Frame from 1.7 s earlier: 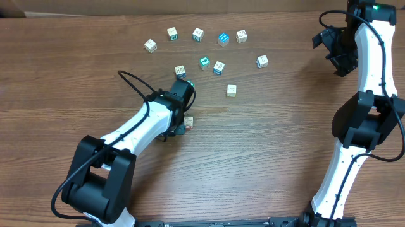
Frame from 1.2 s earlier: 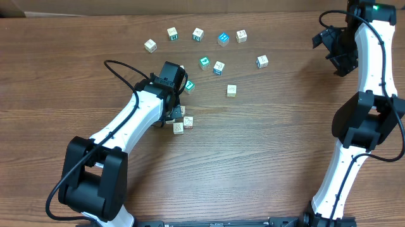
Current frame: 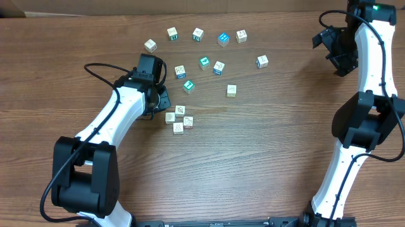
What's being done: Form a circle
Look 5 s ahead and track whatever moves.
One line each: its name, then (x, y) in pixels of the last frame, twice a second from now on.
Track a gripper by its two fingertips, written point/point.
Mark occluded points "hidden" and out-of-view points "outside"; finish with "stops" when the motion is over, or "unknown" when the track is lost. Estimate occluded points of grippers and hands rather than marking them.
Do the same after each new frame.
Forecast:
robot's left gripper: (154, 104)/(159, 102) (125, 109)/(143, 100) (119, 113)/(146, 100) (119, 113)/(146, 100) (119, 113)/(146, 100) (111, 100)/(140, 86) (102, 105)/(132, 90) (104, 95)/(135, 84) (128, 101)/(157, 101) (134, 117)/(162, 118) (135, 121)/(162, 123)

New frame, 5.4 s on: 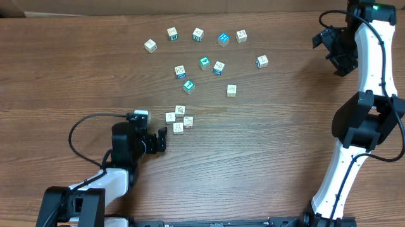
robot's left gripper: (136, 124)/(163, 127) (135, 135)/(162, 138) (128, 144)/(157, 145) (119, 140)/(151, 141) (112, 133)/(147, 135) stops
robot's right gripper: (316, 49)/(335, 71) (316, 49)/(335, 71) (316, 49)/(335, 71) (316, 49)/(335, 71) (316, 49)/(335, 71) (316, 49)/(335, 71) (316, 49)/(335, 71) (316, 49)/(335, 71) (316, 49)/(335, 71) (316, 49)/(335, 71) (313, 39)/(333, 63)

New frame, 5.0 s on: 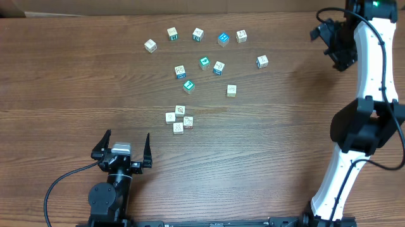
robot's right gripper: (313, 39)/(333, 63) (335, 5)/(358, 37) (337, 5)/(360, 37) (328, 20)/(351, 50) (315, 27)/(339, 55) (266, 49)/(295, 70) (267, 46)/(298, 67) (259, 46)/(293, 60) (250, 81)/(281, 86) (255, 92)/(287, 98) (256, 103)/(286, 106)

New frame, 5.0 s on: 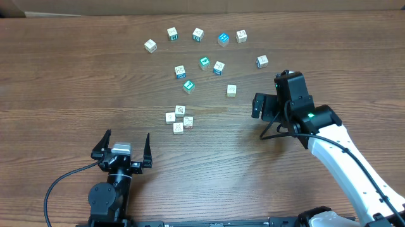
robot's right gripper: (256, 103)/(286, 106) (253, 108)/(283, 111) (254, 109)/(283, 112) (262, 114)/(291, 118) (267, 117)/(294, 119) (269, 126)/(295, 125) (272, 130)/(298, 131) (276, 130)/(302, 129) (277, 129)/(304, 128) stops

